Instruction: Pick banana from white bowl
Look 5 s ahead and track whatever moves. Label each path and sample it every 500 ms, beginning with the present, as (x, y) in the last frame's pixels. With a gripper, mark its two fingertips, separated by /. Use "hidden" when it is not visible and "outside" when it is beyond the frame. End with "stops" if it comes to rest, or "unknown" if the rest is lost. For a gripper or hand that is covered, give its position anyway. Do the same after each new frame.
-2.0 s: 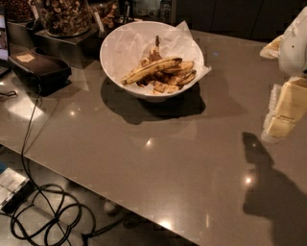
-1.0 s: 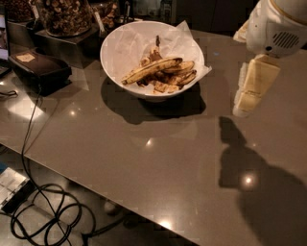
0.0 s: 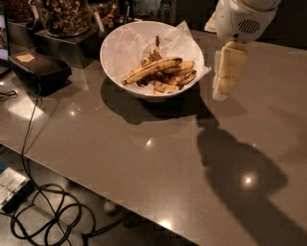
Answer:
robot gripper: (219, 98)/(206, 29) (207, 88)/(195, 22) (195, 79)/(183, 14) (184, 70)/(172, 11) (172, 66)/(160, 16) (161, 62)/(150, 22) (158, 64)/(147, 28) (156, 66)/(146, 34) (155, 67)/(146, 40) (154, 69)/(146, 45) (154, 71)/(146, 50)

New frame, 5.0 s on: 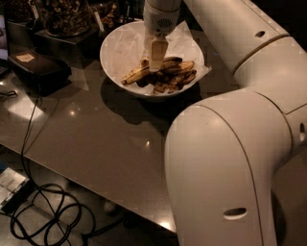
overripe spotted banana: (151, 69) (151, 69) (151, 69) (151, 69) (151, 69) (151, 70) (152, 70) (154, 68) (155, 66) (153, 63) (151, 59)
robot gripper: (154, 71)/(146, 50) (154, 73)/(146, 53) (154, 76)/(147, 56) (154, 78)/(147, 58) (153, 79)/(148, 59) (153, 78)/(149, 61) (153, 78)/(150, 63) (155, 77)/(152, 62) (156, 74)/(153, 59) (155, 71)/(151, 55) (153, 68)/(150, 52)

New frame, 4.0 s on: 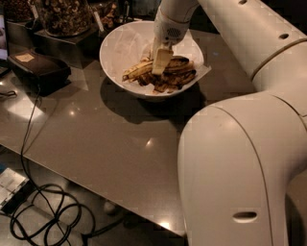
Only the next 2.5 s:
overripe spotted banana: (155, 66) (153, 63) (151, 59) (149, 58) (147, 60) (144, 63)
robot gripper: (156, 74)/(153, 59) (155, 71)/(151, 55) (153, 68)/(150, 52) (151, 66)/(148, 50) (149, 69)/(146, 52) (147, 72)/(144, 55)

